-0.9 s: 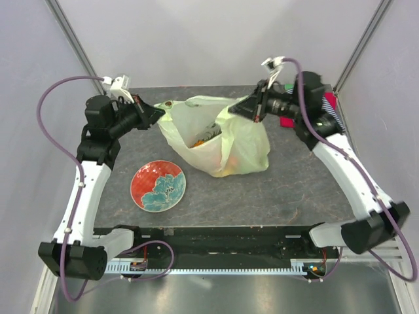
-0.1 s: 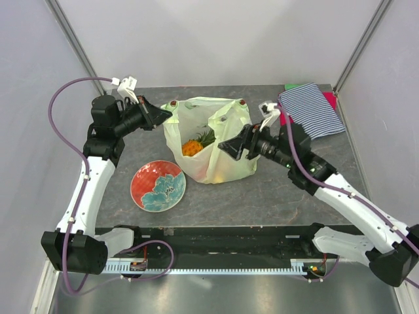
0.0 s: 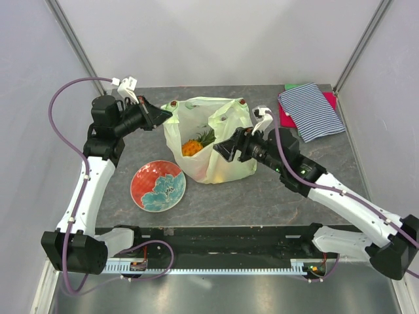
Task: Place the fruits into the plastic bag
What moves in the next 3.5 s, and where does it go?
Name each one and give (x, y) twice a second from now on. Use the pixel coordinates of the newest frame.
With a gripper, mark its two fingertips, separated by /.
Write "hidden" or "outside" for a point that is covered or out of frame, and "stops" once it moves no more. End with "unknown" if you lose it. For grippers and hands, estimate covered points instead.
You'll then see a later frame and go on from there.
light green plastic bag: (210, 139) (211, 138) (211, 138) (212, 120) (205, 121) (202, 123) stops
robot's left gripper: (171, 113)/(171, 113) (172, 114)/(172, 114) (171, 114)/(171, 114) (170, 100)/(170, 100) (175, 92)/(175, 92) (167, 100)/(172, 99) (132, 107)/(153, 103) (121, 125)/(145, 124)
robot's right gripper: (215, 146)/(229, 142) (192, 138)/(213, 130) (207, 135)/(223, 126) (234, 99)/(234, 99) (253, 114)/(253, 114) (244, 125)/(248, 124) (257, 117)/(279, 116) (270, 125)/(292, 125)

